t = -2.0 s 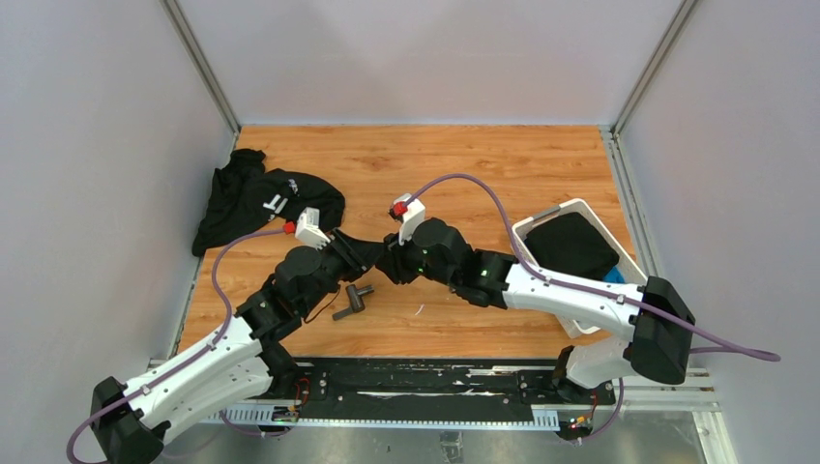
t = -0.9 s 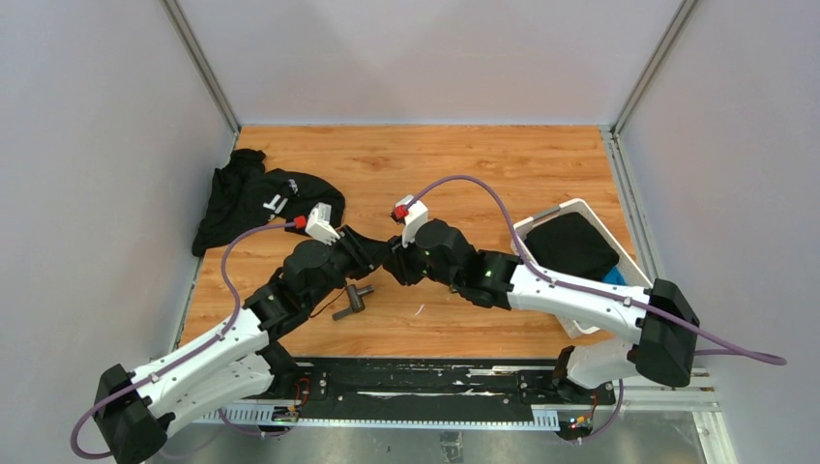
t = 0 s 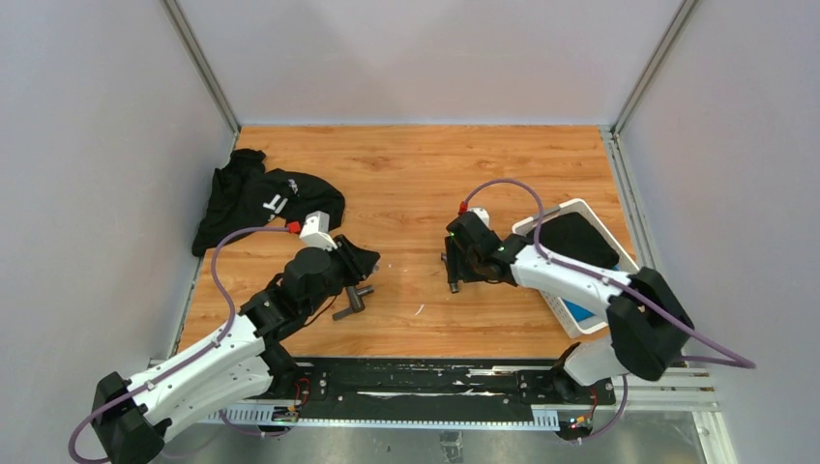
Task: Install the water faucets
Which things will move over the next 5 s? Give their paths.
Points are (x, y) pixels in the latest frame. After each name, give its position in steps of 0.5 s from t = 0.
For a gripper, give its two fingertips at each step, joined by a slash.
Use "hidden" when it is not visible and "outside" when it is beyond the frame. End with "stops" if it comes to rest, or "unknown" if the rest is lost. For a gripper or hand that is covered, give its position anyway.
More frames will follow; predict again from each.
dark metal faucet with lever handle: (454, 268) (454, 268) (463, 273) (471, 281) (473, 284) (473, 285) (470, 269) (461, 248) (447, 247) (446, 248) (439, 247)
small silver tee fitting: (374, 267) (377, 267) hidden hidden hidden (395, 269) (395, 269) (395, 269) hidden hidden hidden
robot's left gripper: (369, 254)/(376, 252) (373, 252)/(380, 251) (372, 255)/(380, 253) (382, 251)/(390, 252) (398, 256)/(406, 258) (390, 258)/(408, 261) (372, 234)/(408, 239) (381, 231)/(412, 236) (416, 253)/(443, 256) (434, 249)/(446, 250) (439, 247)/(444, 247)
robot's right gripper: (451, 274)/(474, 273) (451, 279)/(455, 278) (461, 279)/(464, 279) (470, 293)/(473, 293) (472, 294)/(475, 294) (472, 294)/(475, 294) (472, 291)/(475, 291) (456, 261)/(458, 260) (446, 266)/(448, 265) (443, 268)/(445, 267) (436, 274)/(454, 263)

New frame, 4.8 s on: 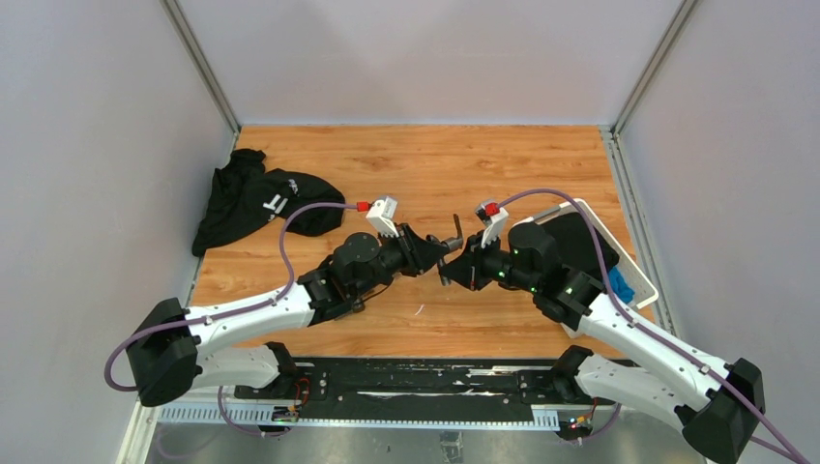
dark metal faucet with lever handle: (446, 249) (431, 245) (415, 290) (409, 298) (404, 299) (407, 298) (409, 296) (412, 296) (436, 289) (434, 273) (430, 256)
robot's left gripper: (442, 247)/(446, 247) (426, 241)/(430, 243) (417, 283)/(419, 288) (413, 295)/(414, 301) (410, 297)/(410, 302) (413, 295)/(413, 301) (414, 290)/(415, 295) (417, 291)/(417, 297) (401, 261)/(410, 285) (397, 259)/(406, 277) (409, 265)/(416, 286)
robot's right gripper: (443, 268)/(445, 267) (448, 272)/(467, 257) (448, 280)/(455, 257) (423, 319)/(425, 296) (418, 315)/(420, 297) (418, 321)/(420, 295) (421, 321)/(426, 292) (412, 309)/(415, 295) (423, 292)/(427, 280) (427, 259)/(436, 258) (421, 236)/(427, 238)

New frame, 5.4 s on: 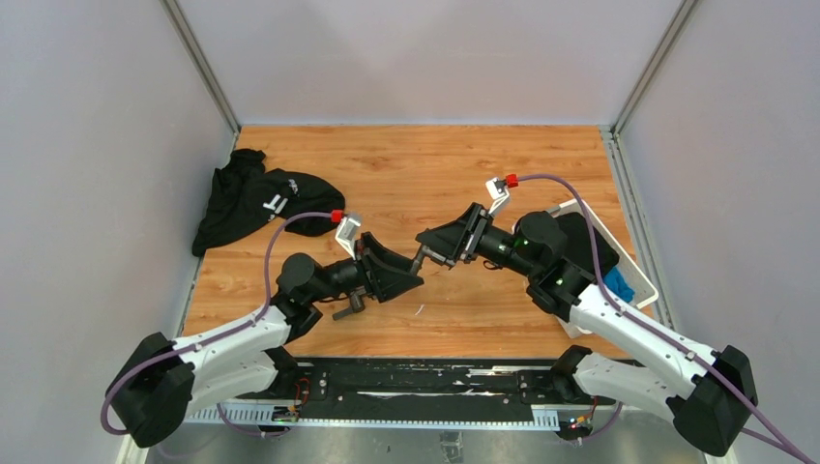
dark metal faucet with lever handle: (429, 254) (432, 247) (428, 285) (428, 292) (428, 294) (428, 296) (428, 296) (428, 296) (428, 298) (428, 300) (472, 267)
robot's left gripper: (420, 266)/(423, 278) (422, 264)/(424, 268) (406, 290)/(407, 296) (402, 295)/(402, 301) (402, 294)/(402, 300) (402, 294)/(402, 300) (401, 295)/(402, 301) (401, 296)/(402, 302) (401, 297)/(402, 303) (398, 284)/(402, 308) (368, 243)/(397, 266)
robot's right gripper: (419, 235)/(424, 237) (423, 241)/(434, 240) (436, 282)/(444, 254) (420, 301)/(426, 281) (406, 299)/(410, 285) (405, 296)/(408, 288) (406, 297)/(408, 292) (406, 297)/(408, 292) (403, 297)/(405, 290) (403, 298)/(405, 292) (461, 257)/(469, 256)

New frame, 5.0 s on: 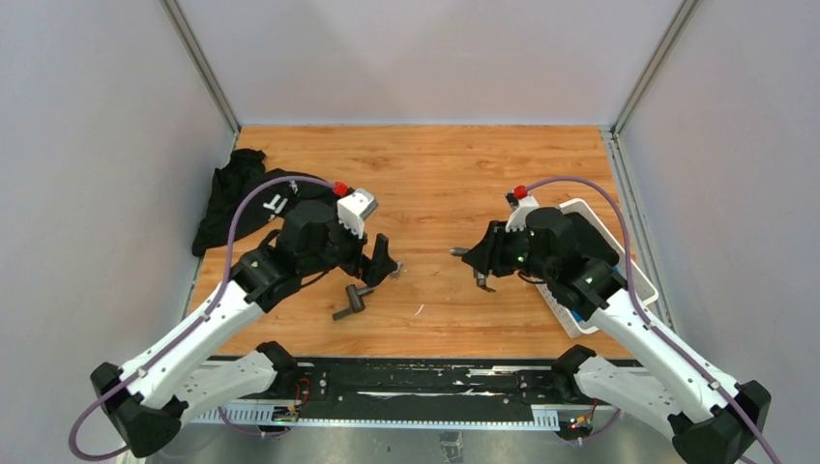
dark metal faucet with lever handle: (477, 264) (482, 267) (486, 269) (488, 270) (483, 269) (479, 268) (464, 258) (466, 261) (454, 276) (448, 287) (444, 296)
small silver tee fitting: (395, 269) hidden hidden hidden hidden hidden (397, 231) (404, 237) (407, 241) (402, 255) (397, 268)
robot's left gripper: (368, 242)/(397, 264) (376, 248)/(407, 263) (383, 257)/(413, 274) (390, 266)/(404, 275) (391, 269)/(400, 276) (393, 265)/(401, 269) (397, 229)/(403, 230) (401, 243)/(404, 239) (407, 244)/(408, 238) (398, 264)/(400, 259) (393, 274)/(394, 270)
robot's right gripper: (465, 257)/(473, 255) (478, 262)/(488, 262) (479, 262)/(489, 262) (477, 264)/(486, 263) (475, 264)/(484, 264) (467, 263)/(476, 262) (441, 251)/(448, 242) (454, 254)/(461, 242) (441, 266)/(448, 254) (439, 277)/(444, 270) (427, 296)/(429, 291)

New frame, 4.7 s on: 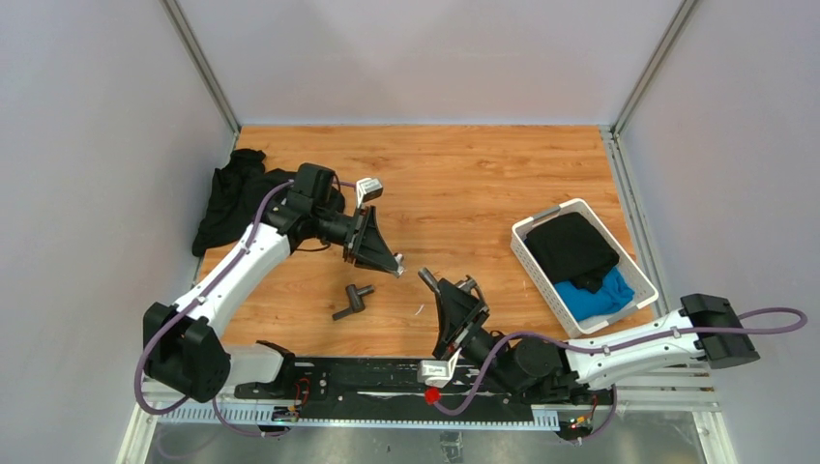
dark metal faucet with lever handle: (447, 291) (441, 301) (437, 310) (434, 314) stops
small silver tee fitting: (398, 264) (396, 272) (393, 282) (397, 288) stops
robot's left gripper: (395, 270)/(397, 266) (393, 278)/(395, 275) (391, 288)/(392, 285) (395, 295)/(396, 292) stops
robot's right gripper: (435, 287)/(438, 281) (422, 302)/(424, 298) (422, 309)/(424, 305) (420, 312)/(422, 308) (416, 316)/(419, 312) (415, 316)/(418, 312) (416, 315)/(419, 311) (417, 314)/(420, 310) (420, 311)/(423, 307) stops

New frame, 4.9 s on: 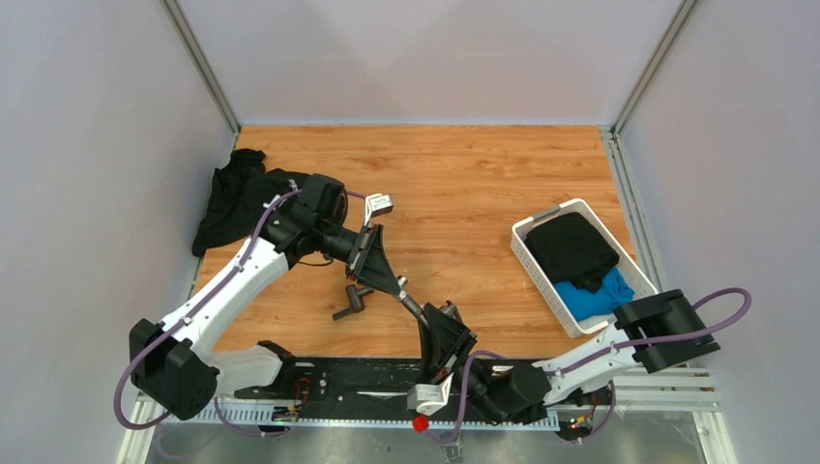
dark metal faucet with lever handle: (430, 315) (428, 318) (430, 319) (433, 317) (435, 310) (428, 303) (427, 295) (428, 282) (427, 276) (426, 271) (425, 267)
small silver tee fitting: (401, 287) (400, 287) (400, 286) (400, 284) (401, 280) (403, 271) (399, 263) (387, 260) (383, 259) stops
robot's left gripper: (398, 293)/(400, 291) (397, 294)/(399, 292) (397, 294)/(399, 292) (397, 293)/(399, 292) (398, 288)/(399, 287) (404, 275)/(404, 277) (403, 266)/(402, 271) (395, 264)/(395, 271) (383, 264)/(385, 273) (381, 258)/(384, 268) (382, 256)/(385, 264)
robot's right gripper: (417, 311)/(423, 305) (415, 313)/(421, 305) (416, 310)/(422, 301) (416, 306)/(422, 297) (416, 301)/(422, 292) (415, 296)/(418, 289) (415, 287)/(416, 282) (414, 276)/(414, 275) (406, 265)/(405, 269) (404, 257)/(403, 264) (405, 254)/(404, 262)

